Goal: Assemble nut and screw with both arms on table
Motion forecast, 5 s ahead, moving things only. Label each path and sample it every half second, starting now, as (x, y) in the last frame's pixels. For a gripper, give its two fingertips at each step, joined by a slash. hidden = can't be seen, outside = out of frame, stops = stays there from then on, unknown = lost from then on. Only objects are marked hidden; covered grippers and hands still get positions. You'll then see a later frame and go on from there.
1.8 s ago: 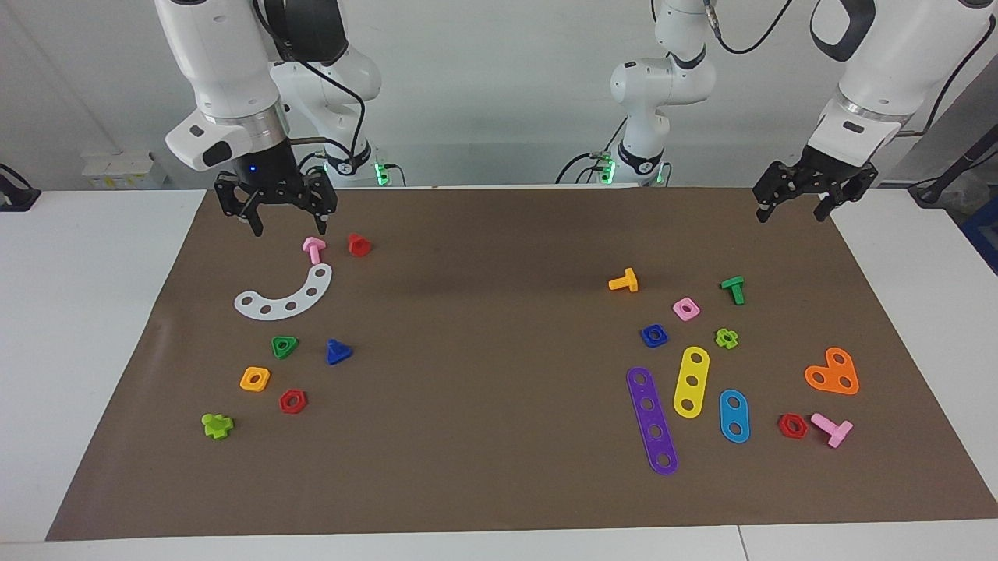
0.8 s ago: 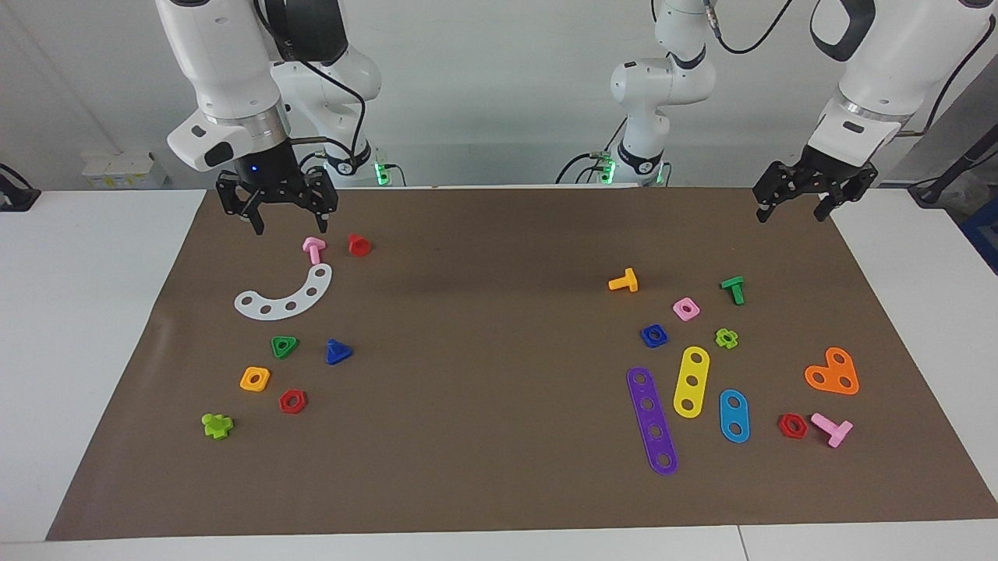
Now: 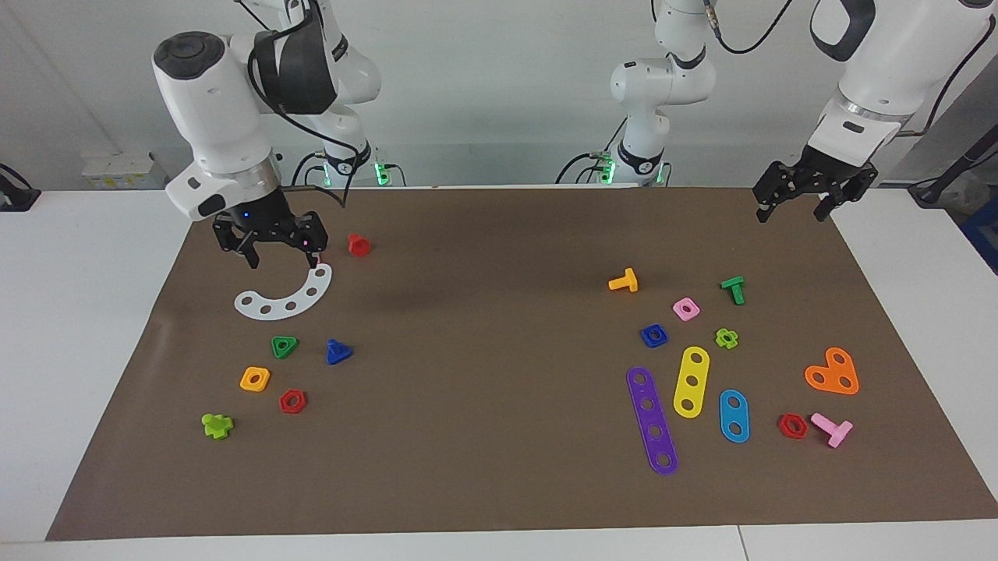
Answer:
blue triangular-head screw: (338, 352) (338, 352) (338, 352) (338, 352) (338, 352) (338, 352) (339, 352) (379, 344) (450, 327) (479, 318) (474, 322)
robot's left gripper: (765, 217)/(819, 216) (765, 217)/(819, 216) (765, 218)/(819, 216) (765, 218)/(819, 216) (765, 218)/(819, 216) (765, 218)/(819, 216) (765, 218)/(819, 216) (765, 218)/(819, 216) (765, 218)/(819, 216) (761, 216)/(814, 215) (745, 222)/(796, 222)
robot's right gripper: (257, 265)/(312, 266) (280, 311)/(329, 311) (302, 343)/(343, 342) (323, 346)/(355, 345) (326, 347)/(353, 345) (323, 352)/(349, 350) (330, 352)/(343, 351) (360, 348)/(369, 348) (444, 323)/(453, 323) (475, 318)/(483, 318) (469, 322)/(477, 322)

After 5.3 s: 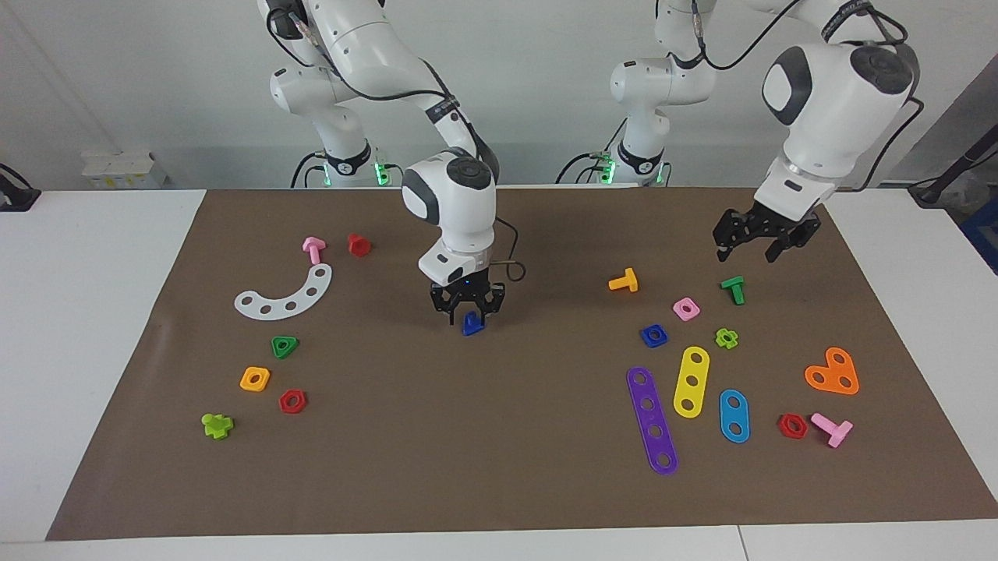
blue square nut: (653, 335) (653, 335) (653, 335) (655, 336) (641, 342) (549, 328) (484, 313) (475, 311) stops
robot's left gripper: (726, 254)/(771, 254) (684, 333)/(720, 325) (647, 344)/(677, 335) (642, 339)/(666, 331) (637, 342)/(655, 337) (537, 329)/(558, 327) (467, 313)/(488, 313) (461, 310)/(482, 310) (462, 312)/(482, 312) (459, 316)/(493, 316) (532, 327)/(576, 317)
robot's right gripper: (454, 323)/(479, 324) (394, 309)/(441, 316) (315, 285)/(364, 295) (261, 257)/(317, 262) (239, 232)/(298, 234) (239, 229)/(298, 231) (240, 229)/(299, 231) (242, 229)/(301, 231) (250, 222)/(307, 223) stops

